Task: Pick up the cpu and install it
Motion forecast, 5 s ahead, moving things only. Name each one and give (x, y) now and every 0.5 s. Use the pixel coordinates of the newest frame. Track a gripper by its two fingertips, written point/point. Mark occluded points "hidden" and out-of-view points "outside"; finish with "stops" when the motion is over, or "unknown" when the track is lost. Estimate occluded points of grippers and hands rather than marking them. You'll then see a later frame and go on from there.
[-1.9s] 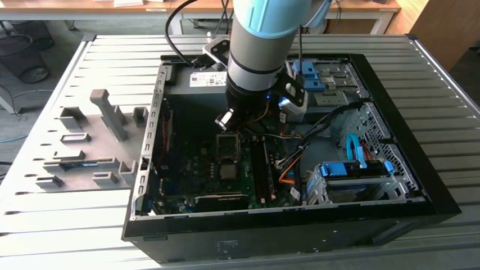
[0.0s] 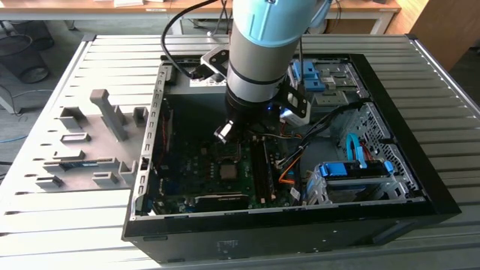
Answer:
metal CPU socket load plate: (228, 153) (228, 161) (229, 169) stops
gripper: (240, 138)/(240, 138) (240, 145)/(240, 145) (241, 149)/(241, 149) (241, 151)/(241, 151) (244, 151)/(244, 151) (248, 151)/(248, 151) (255, 151)/(255, 151) (258, 151)/(258, 151) (257, 150)/(257, 150) (258, 145)/(258, 145) (259, 141)/(258, 141)

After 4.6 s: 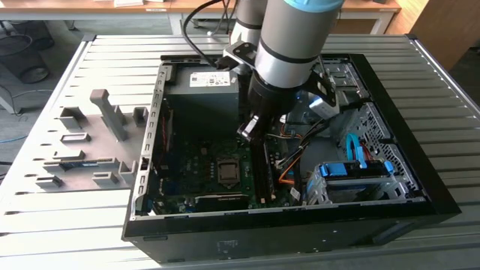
gripper: (258, 143)/(258, 143) (259, 141)/(258, 141) (259, 141)/(258, 141) (259, 141)/(258, 141) (259, 141)/(258, 141) (257, 138)/(257, 138) (255, 135)/(254, 135) (248, 133)/(248, 133) (246, 135)/(246, 135) (244, 136)/(244, 136) (244, 140)/(244, 140)

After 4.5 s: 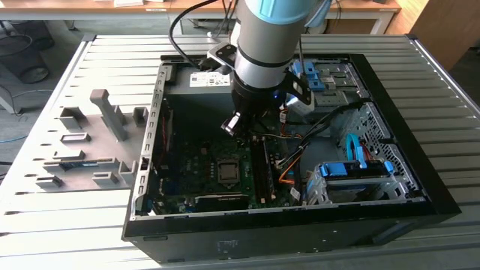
thin metal socket lever: (239, 146) (239, 147) (239, 148) (239, 150) (239, 152) (239, 155) (239, 157) (239, 160) (239, 163) (239, 165) (239, 167)
gripper: (244, 136)/(244, 136) (244, 140)/(244, 140) (245, 145)/(245, 145) (245, 149)/(245, 149) (244, 153)/(244, 153) (244, 157)/(244, 157) (244, 160)/(244, 160) (244, 164)/(244, 164) (244, 168)/(244, 168) (244, 171)/(244, 171) (244, 173)/(244, 173)

